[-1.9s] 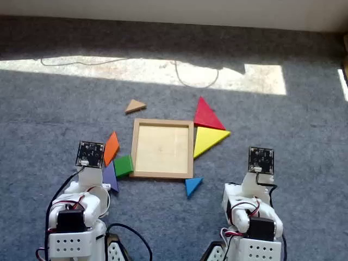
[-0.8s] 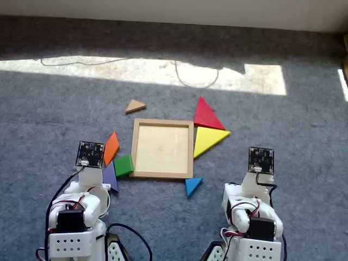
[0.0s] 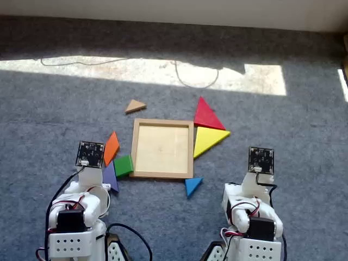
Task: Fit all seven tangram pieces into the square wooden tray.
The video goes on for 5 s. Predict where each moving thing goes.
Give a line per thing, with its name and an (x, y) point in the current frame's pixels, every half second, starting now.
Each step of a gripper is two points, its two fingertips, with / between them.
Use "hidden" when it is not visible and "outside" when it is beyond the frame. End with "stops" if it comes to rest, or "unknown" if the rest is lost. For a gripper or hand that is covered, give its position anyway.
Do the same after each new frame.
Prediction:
large yellow triangle: (208, 139) (208, 139) (208, 139) (208, 139) (208, 139) (208, 139) (209, 141) (211, 144) (213, 148) (215, 150) (216, 151)
right gripper: (246, 189)/(251, 190) (248, 186)/(253, 187) (246, 170)/(252, 171) (237, 150)/(242, 151) (211, 134)/(217, 138) (204, 130)/(216, 139) (202, 130)/(220, 143) (202, 133)/(221, 147) (203, 136)/(222, 150) (206, 139)/(223, 152) (208, 139)/(225, 151)

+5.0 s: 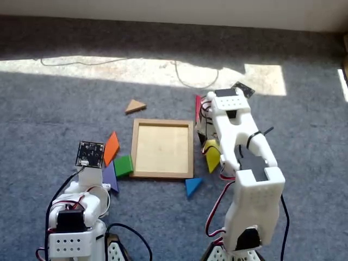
large yellow triangle: (216, 151) (210, 158) (208, 162) (208, 162) (208, 162) (208, 162) (208, 163) (206, 164) (206, 162) (214, 152) (219, 145)
right gripper: (208, 139)/(225, 151) (210, 142)/(227, 152) (215, 134)/(235, 139) (203, 140)/(226, 140) (201, 146)/(225, 144) (203, 151)/(226, 150) (204, 157)/(227, 155) (197, 162)/(220, 159) (194, 165)/(217, 160) (208, 158)/(230, 155) (214, 153)/(237, 150)

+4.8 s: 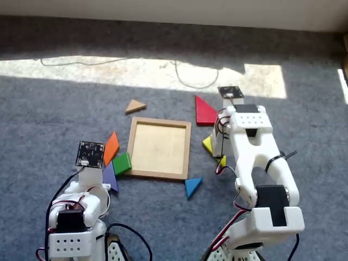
large yellow triangle: (219, 146) (219, 145) (219, 144) (219, 144) (220, 145) (202, 148) (179, 151) (176, 148) stops
right gripper: (216, 154)/(238, 152) (210, 150)/(234, 148) (204, 146)/(230, 144) (203, 144)/(229, 143) (205, 145)/(229, 144) (187, 148)/(211, 147) (164, 152)/(188, 150) (160, 148)/(185, 147) (161, 149)/(188, 145) (166, 150)/(191, 143) (182, 143)/(205, 136)

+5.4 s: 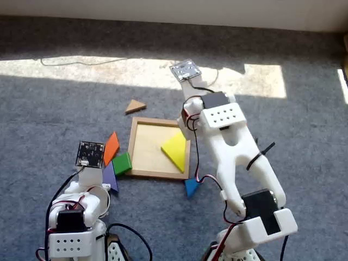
large red triangle: hidden hidden hidden hidden hidden hidden (220, 142) (223, 148) (222, 151) stops
right gripper: (200, 130)/(222, 121) (204, 123)/(226, 109) (201, 124)/(223, 110) (197, 124)/(220, 112) (198, 126)/(221, 115) (202, 129)/(225, 120) (207, 135)/(229, 126) (209, 151)/(232, 141) (205, 161)/(229, 148) stops

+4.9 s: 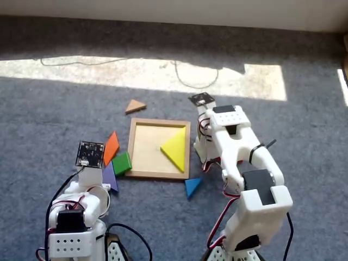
right gripper: (206, 160)/(230, 148) (205, 158)/(230, 147) (205, 155)/(230, 146) (204, 155)/(229, 145) (206, 156)/(230, 145) (207, 153)/(230, 142) (207, 147)/(230, 136) (205, 147)/(228, 136) (202, 153)/(225, 140) stops

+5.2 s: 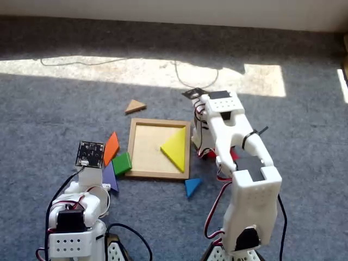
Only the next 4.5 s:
large red triangle: (217, 148) (214, 146) (204, 142) hidden hidden hidden (160, 134) stops
right gripper: (204, 154)/(223, 141) (201, 152)/(220, 139) (190, 150)/(210, 135) (164, 148)/(172, 128) (159, 152)/(164, 129) (156, 148)/(166, 126) (156, 142)/(173, 125) (168, 147)/(183, 130) (186, 155)/(204, 140) (201, 176)/(225, 168)

